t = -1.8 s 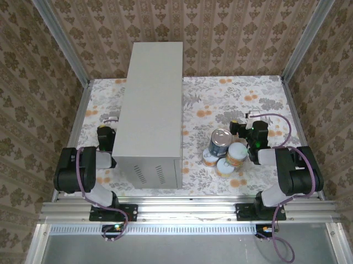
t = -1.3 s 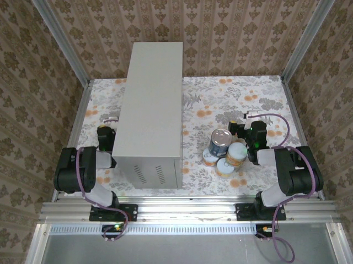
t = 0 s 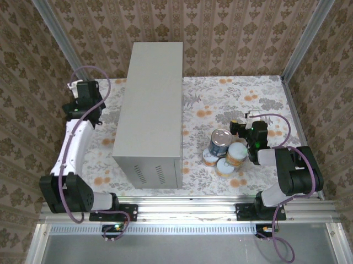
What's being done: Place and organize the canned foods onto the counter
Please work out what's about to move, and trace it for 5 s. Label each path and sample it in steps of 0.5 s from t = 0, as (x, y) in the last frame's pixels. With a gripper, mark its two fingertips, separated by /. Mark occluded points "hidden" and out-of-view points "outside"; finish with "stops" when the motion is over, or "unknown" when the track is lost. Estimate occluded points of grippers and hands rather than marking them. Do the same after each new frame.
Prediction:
robot's left gripper: (71, 109)/(93, 100) (75, 105)/(100, 98) (99, 108)/(122, 112) (115, 114)/(132, 123) (138, 117)/(151, 132) (171, 117)/(184, 139) (179, 116)/(193, 139) (179, 116)/(193, 139) (180, 117)/(194, 140) (181, 118)/(195, 141) (183, 119)/(196, 142)
robot's right gripper: (235, 121)/(253, 120) (246, 102)/(267, 105) (224, 123)/(247, 119) (214, 142)/(236, 134) (215, 141)/(236, 134) (212, 140)/(233, 134) (210, 140)/(231, 135) (212, 142)/(232, 136) (211, 145)/(231, 139) (208, 146)/(228, 139) (210, 146)/(226, 140)

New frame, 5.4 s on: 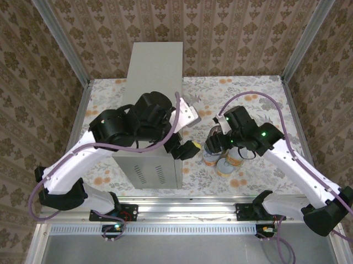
large blue can: (215, 141) (218, 140) (221, 139) (221, 136) (205, 127) (180, 113) (154, 100) (150, 98) (148, 103) (148, 105) (148, 106)
robot's left gripper: (186, 123)/(198, 147) (199, 130)/(209, 156) (208, 128)/(219, 154) (215, 124)/(227, 149) (218, 126)/(227, 146) (197, 124)/(206, 145) (152, 97)/(167, 115) (142, 87)/(156, 98) (142, 95)/(155, 105) (141, 96)/(156, 108) (137, 90)/(153, 104)
robot's right gripper: (210, 143)/(226, 135) (215, 143)/(230, 134) (220, 144)/(234, 134) (217, 140)/(230, 131) (217, 139)/(231, 131) (236, 143)/(248, 125) (226, 152)/(236, 131) (222, 160)/(229, 137) (219, 161)/(225, 139) (218, 161)/(224, 139) (221, 164)/(226, 142)

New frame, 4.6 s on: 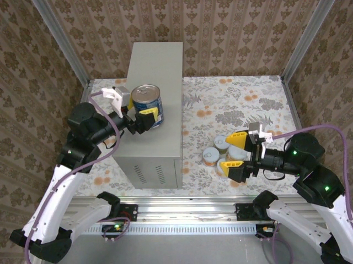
large blue can: (148, 106) (149, 107) (148, 99) (145, 79) (144, 59) (146, 47) stops
robot's left gripper: (141, 96)/(156, 108) (137, 89)/(153, 104) (143, 89)/(157, 103) (147, 72)/(162, 83) (137, 41)/(152, 49) (139, 28)/(153, 35) (138, 27)/(155, 36) (128, 23)/(147, 34) (135, 65)/(154, 79) (154, 106)/(168, 127) (170, 122)/(182, 144)
robot's right gripper: (220, 162)/(225, 140) (221, 164)/(226, 142) (219, 164)/(225, 143) (216, 163)/(222, 143) (212, 145)/(226, 131) (213, 141)/(230, 129) (214, 142)/(230, 129) (220, 144)/(238, 134) (229, 144)/(251, 140) (228, 153)/(250, 150) (227, 154)/(249, 153)

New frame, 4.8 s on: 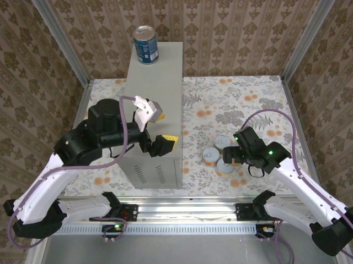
orange and green can with white lid: (236, 154) (236, 154) (235, 154) (224, 142) (214, 140) (207, 137) (199, 134) (191, 129) (181, 122) (171, 116) (163, 109)
robot's left gripper: (164, 117)/(177, 138) (174, 126)/(185, 147) (171, 124)/(183, 146) (186, 127)/(198, 151) (198, 128)/(209, 154) (201, 132)/(209, 154) (194, 135)/(201, 155) (187, 126)/(196, 145) (181, 123)/(191, 141) (146, 112)/(164, 137) (128, 114)/(149, 137)
robot's right gripper: (228, 154)/(250, 153) (227, 153)/(246, 152) (229, 153)/(244, 151) (221, 141)/(235, 136) (217, 144)/(226, 135) (212, 139)/(219, 129) (209, 135)/(215, 123) (196, 137)/(201, 120) (181, 130)/(188, 117) (161, 117)/(172, 107) (156, 113)/(168, 101)

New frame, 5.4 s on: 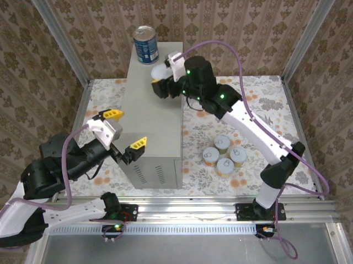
orange and green can with white lid: (162, 79) (167, 58) (167, 51) (168, 50) stops
robot's left gripper: (125, 114)/(146, 137) (124, 115)/(145, 138) (129, 115)/(150, 137) (130, 115)/(150, 137) (132, 116)/(152, 139) (135, 117)/(154, 140) (147, 112)/(166, 134) (171, 106)/(189, 128) (189, 112)/(205, 134) stops
robot's right gripper: (155, 82)/(170, 72) (159, 59)/(175, 52) (160, 52)/(176, 46) (161, 54)/(177, 48) (162, 57)/(180, 50) (172, 67)/(191, 58) (206, 99)/(227, 89) (226, 138)/(248, 134) (228, 152)/(250, 154) (231, 155)/(250, 159) (231, 153)/(249, 157)

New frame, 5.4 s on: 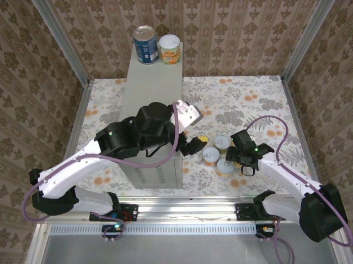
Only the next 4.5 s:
small yellow pull-tab can: (238, 157) (239, 157) (237, 148) (232, 146) (227, 143) (223, 141) stops
robot's left gripper: (189, 115)/(205, 138) (189, 115)/(205, 137) (190, 115)/(205, 139) (197, 127)/(207, 154) (207, 132)/(216, 159) (210, 128)/(220, 155) (215, 132)/(223, 154) (216, 135)/(223, 154) (218, 135)/(225, 154) (219, 132)/(227, 152)
robot's right gripper: (232, 155)/(248, 159) (234, 155)/(248, 158) (232, 147)/(246, 148) (224, 139)/(236, 136) (225, 141)/(236, 136) (226, 142)/(235, 138) (225, 143)/(234, 138) (225, 144)/(233, 139) (224, 143)/(232, 134) (226, 141)/(234, 128)

